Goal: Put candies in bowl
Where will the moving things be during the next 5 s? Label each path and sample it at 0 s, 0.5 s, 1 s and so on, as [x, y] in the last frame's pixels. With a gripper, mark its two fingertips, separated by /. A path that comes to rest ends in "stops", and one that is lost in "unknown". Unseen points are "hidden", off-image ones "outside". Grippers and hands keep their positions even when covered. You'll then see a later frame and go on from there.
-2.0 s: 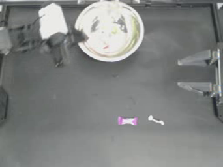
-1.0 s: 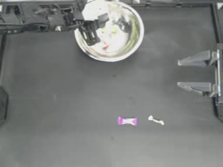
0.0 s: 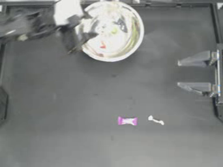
white twist-wrapped candy: [156, 120] [156, 120] [156, 120] [156, 120] [156, 120] [156, 120] [156, 120] [156, 120] hidden hidden [136, 65]
left gripper: [92, 17]/[98, 34] [68, 48]/[70, 68] [55, 66]/[55, 85] [49, 73]/[50, 91] [47, 75]/[47, 93] [46, 75]/[46, 93] [46, 76]/[46, 93] stops
right gripper: [178, 63]/[178, 84] [178, 63]/[177, 84] [173, 70]/[173, 90] [165, 81]/[166, 99] [158, 93]/[160, 109] [153, 105]/[154, 120] [151, 113]/[150, 125] [150, 115]/[150, 126] [155, 119]/[154, 122] [152, 106]/[152, 109] [134, 63]/[134, 66]

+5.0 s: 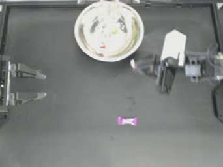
white twist-wrapped candy: [136, 65] [120, 35] [109, 28] [105, 36] stops
left gripper: [46, 77]/[46, 94] [46, 78]/[46, 94] [46, 78]/[46, 94] [46, 78]/[46, 95] [46, 78]/[46, 95] [45, 78]/[45, 95] [44, 78]/[44, 95] [42, 76]/[42, 93] stops
right gripper: [134, 63]/[134, 66] [119, 33]/[119, 36] [111, 19]/[109, 26] [111, 13]/[105, 30] [119, 21]/[116, 41] [139, 50]/[137, 72] [159, 73]/[161, 97] [164, 73]/[165, 96] [149, 82]/[148, 104] [140, 101]/[140, 120] [127, 112]/[127, 127]

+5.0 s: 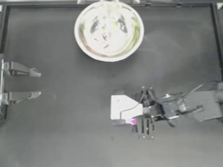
purple and white candy: [128, 121] hidden hidden hidden hidden [115, 62] [112, 41] [105, 24] [99, 30] [102, 30] [102, 30]
right gripper: [127, 112]/[127, 127] [124, 115]/[124, 128] [122, 117]/[122, 128] [123, 118]/[123, 122] [122, 113]/[122, 117] [118, 82]/[118, 86] [112, 39]/[111, 42] [106, 22]/[105, 26] [106, 17]/[100, 33] [112, 21]/[107, 39] [122, 45]/[118, 66]

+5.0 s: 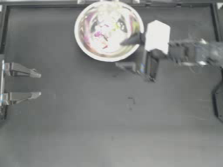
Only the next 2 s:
right gripper: [120, 44]/[116, 64] [140, 60]/[139, 82] [159, 67]/[160, 90] [171, 66]/[172, 89] [174, 67]/[175, 90]

